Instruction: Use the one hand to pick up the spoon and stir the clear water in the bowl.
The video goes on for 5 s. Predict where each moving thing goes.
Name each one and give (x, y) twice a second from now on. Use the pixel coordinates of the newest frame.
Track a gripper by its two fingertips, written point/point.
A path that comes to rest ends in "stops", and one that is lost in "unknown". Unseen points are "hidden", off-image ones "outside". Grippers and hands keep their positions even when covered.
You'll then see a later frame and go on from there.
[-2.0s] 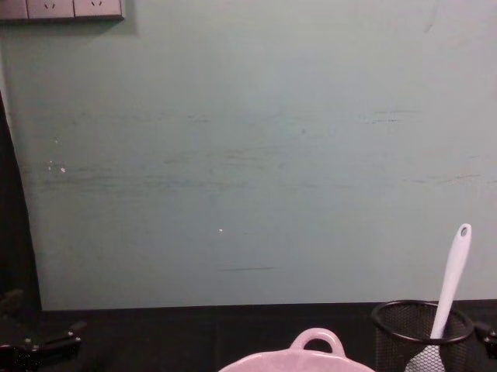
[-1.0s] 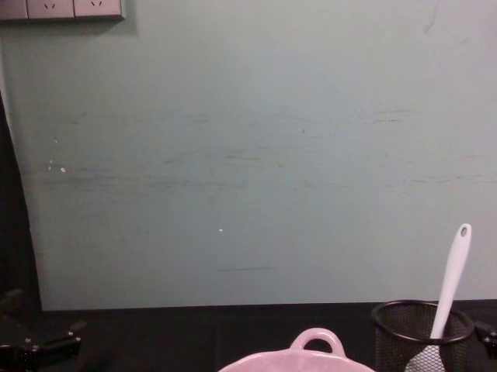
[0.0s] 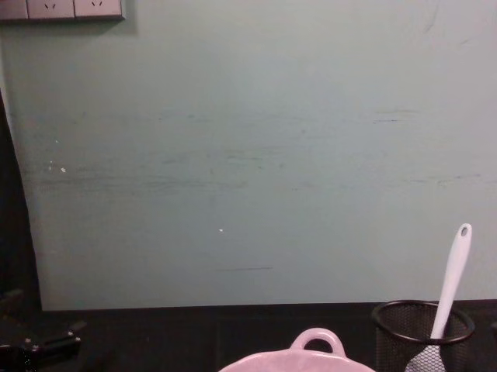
white silicone spatula: (440, 318) (440, 318) (440, 318) (440, 318) (440, 318) (440, 318) (441, 306) (437, 281) (427, 235) (419, 212) (416, 207)
robot's right gripper: outside (492, 316)/outside (453, 271)/outside (445, 242)/(477, 271) (437, 238)/(463, 270) (431, 242)/(448, 258) (439, 250)/(445, 252) (432, 197)/(438, 197) (424, 150)/(430, 149) (414, 136)/(419, 135) (411, 132)/(416, 131)

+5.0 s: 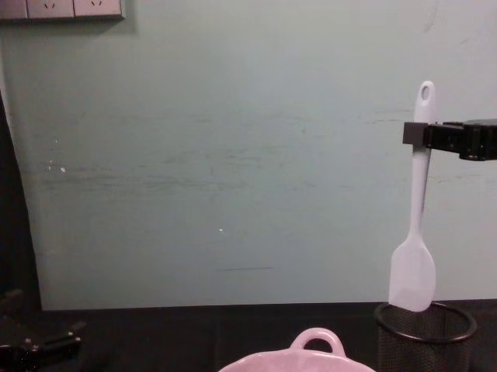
white silicone spatula: (416, 207) (417, 208) (387, 227) (318, 272) (287, 312) (248, 314) (298, 305) (311, 314) (278, 322) (288, 315) (284, 316)
robot's right gripper: (411, 132)/(416, 131) (411, 133)/(417, 132) (379, 140)/(384, 139) (303, 203)/(309, 199) (273, 255)/(279, 250) (235, 257)/(242, 253) (297, 238)/(304, 235) (300, 260)/(306, 256) (252, 268)/(259, 263) (248, 259)/(255, 255) (315, 241)/(322, 237)

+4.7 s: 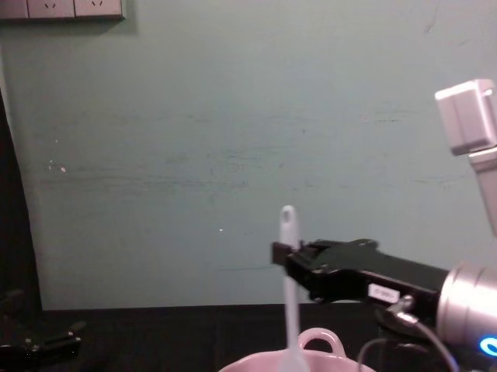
white silicone spatula: (292, 312) (279, 319) (267, 325) (277, 324) (302, 316) (314, 314) (274, 330) (243, 325) (266, 322) (290, 319) (304, 315)
robot's right gripper: (278, 250)/(285, 247) (317, 246)/(324, 242) (264, 274)/(272, 269) (231, 264)/(239, 260) (278, 254)/(285, 250) (306, 249)/(314, 246) (256, 276)/(264, 271) (224, 267)/(232, 263) (285, 246)/(292, 243) (308, 245)/(315, 242) (260, 269)/(268, 265)

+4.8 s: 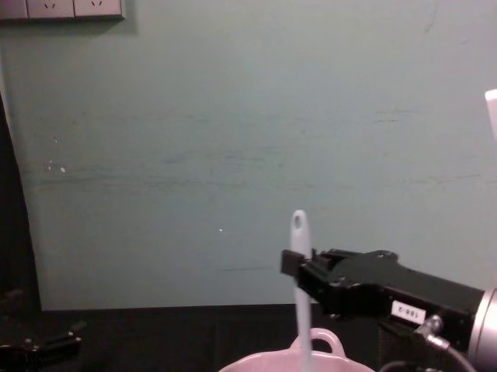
white silicone spatula: (304, 317) (304, 313) (305, 308) (303, 306) (289, 314) (249, 321) (240, 316) (279, 309) (282, 313) (252, 319) (248, 317)
robot's right gripper: (286, 259)/(294, 256) (229, 269)/(237, 265) (232, 257)/(240, 253) (294, 239)/(301, 236) (278, 252)/(285, 249) (224, 264)/(233, 260) (210, 257)/(218, 254) (267, 242)/(274, 239) (280, 245)/(287, 242) (220, 267)/(228, 263) (210, 259)/(218, 256)

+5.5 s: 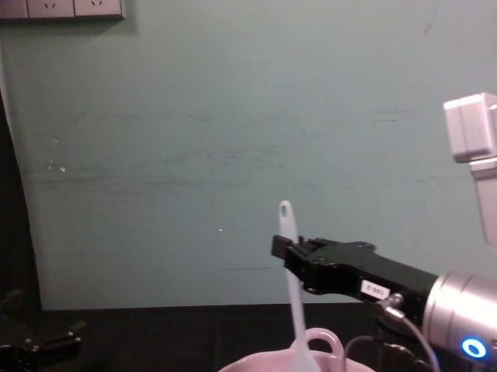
white silicone spatula: (297, 306) (301, 311) (245, 322) (242, 290) (282, 241) (343, 214) (395, 201) (409, 244) (407, 285) (411, 298) (415, 303)
robot's right gripper: (278, 243)/(286, 241) (279, 250)/(286, 247) (224, 265)/(232, 262) (217, 224)/(225, 221) (260, 146)/(268, 145) (333, 107)/(341, 106) (378, 127)/(385, 125) (392, 170)/(398, 168) (389, 219)/(395, 218) (394, 226)/(400, 226) (409, 236)/(415, 237)

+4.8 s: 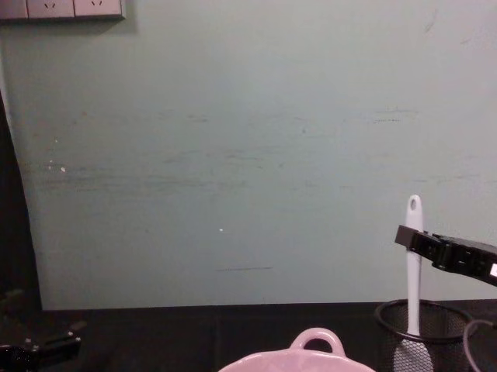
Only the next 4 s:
white silicone spatula: (414, 301) (416, 307) (421, 313) (425, 315) stops
robot's right gripper: (402, 233)/(407, 233) (410, 236)/(417, 239) (407, 251)/(431, 261) (425, 262)/(467, 269) (486, 268)/outside outside (489, 336)/outside stops

